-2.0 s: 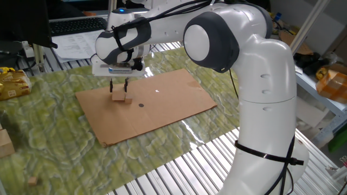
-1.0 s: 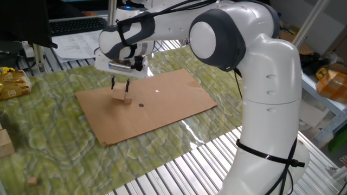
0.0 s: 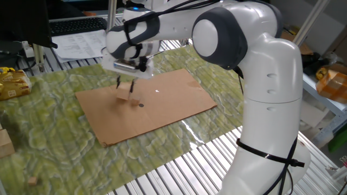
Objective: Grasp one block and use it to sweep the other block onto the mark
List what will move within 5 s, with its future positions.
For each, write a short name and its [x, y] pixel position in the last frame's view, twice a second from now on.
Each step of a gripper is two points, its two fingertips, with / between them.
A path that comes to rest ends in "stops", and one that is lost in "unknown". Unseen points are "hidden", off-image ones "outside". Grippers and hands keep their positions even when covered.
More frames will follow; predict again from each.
large wooden block: [124, 92] [119, 92] [119, 90] [124, 90] [128, 89] [129, 90] [130, 89] [131, 89] [132, 90] [132, 90] [130, 87]
gripper: [129, 91]/[118, 89] [122, 93]/[111, 91] [126, 90]/[115, 88] [131, 88]/[120, 87] [133, 88]/[122, 87] [135, 88]/[124, 87] [137, 88]/[126, 88] [136, 87]/[126, 88] [137, 87]/[127, 89] [138, 88]/[127, 89] [134, 84]/[123, 84]

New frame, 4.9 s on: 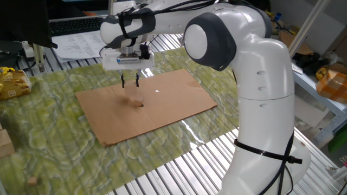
large wooden block: [131, 88] [127, 80] [127, 79] [127, 86] [129, 89] [132, 89] [133, 89] [134, 91] stops
gripper: [137, 87]/[126, 87] [132, 79]/[122, 79] [132, 76]/[121, 78] [129, 85]/[119, 87] [131, 86]/[122, 89] [136, 86]/[126, 88] [137, 86]/[128, 89] [138, 88]/[129, 91] stops

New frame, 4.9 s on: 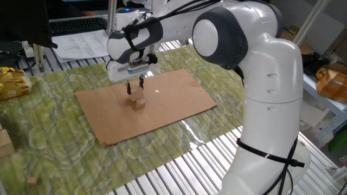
large wooden block: [136, 93] [136, 93] [136, 94] [136, 93] [134, 89] [131, 82] [129, 84] [127, 91] [128, 96] [131, 100] [133, 104]
gripper: [140, 89]/[131, 93] [140, 90]/[131, 93] [141, 90]/[131, 93] [140, 90]/[131, 93] [138, 87]/[128, 90] [136, 77]/[125, 79] [133, 85]/[123, 86] [132, 88]/[122, 90] [129, 98]/[118, 100] [132, 100]/[121, 103] [138, 101]/[127, 103]

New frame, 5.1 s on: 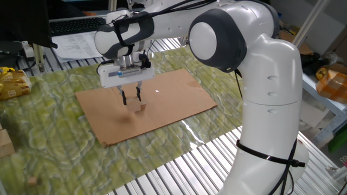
large wooden block: [133, 104] [136, 105] [137, 106] [137, 106] [136, 105] [136, 105] [136, 105] [136, 104] [135, 103] [130, 102] [125, 102]
gripper: [138, 101]/[127, 103] [140, 103]/[129, 106] [142, 103]/[131, 106] [142, 103]/[131, 105] [142, 102]/[131, 105] [142, 101]/[131, 104] [142, 101]/[131, 104] [142, 101]/[131, 104] [142, 100]/[131, 103] [136, 102]/[125, 104] [131, 101]/[119, 102]

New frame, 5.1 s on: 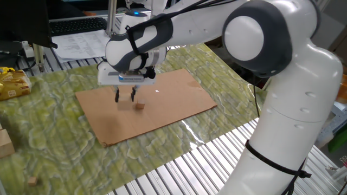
large wooden block: [125, 102] [122, 98] [121, 97] [128, 105] [132, 106] stops
gripper: [130, 100]/[118, 101] [126, 96]/[115, 96] [127, 95]/[115, 96] [127, 95]/[115, 96] [127, 95]/[115, 96] [129, 89]/[108, 90] [132, 77]/[111, 77] [142, 68]/[122, 68] [149, 67]/[130, 68] [151, 67]/[131, 70] [153, 67]/[134, 72]

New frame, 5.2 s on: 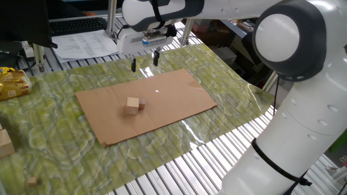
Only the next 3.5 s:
gripper: [154, 66]/[135, 71] [154, 66]/[135, 71] [154, 66]/[135, 71] [148, 67]/[141, 69] [139, 70]/[139, 70] [133, 75]/[133, 75] stops

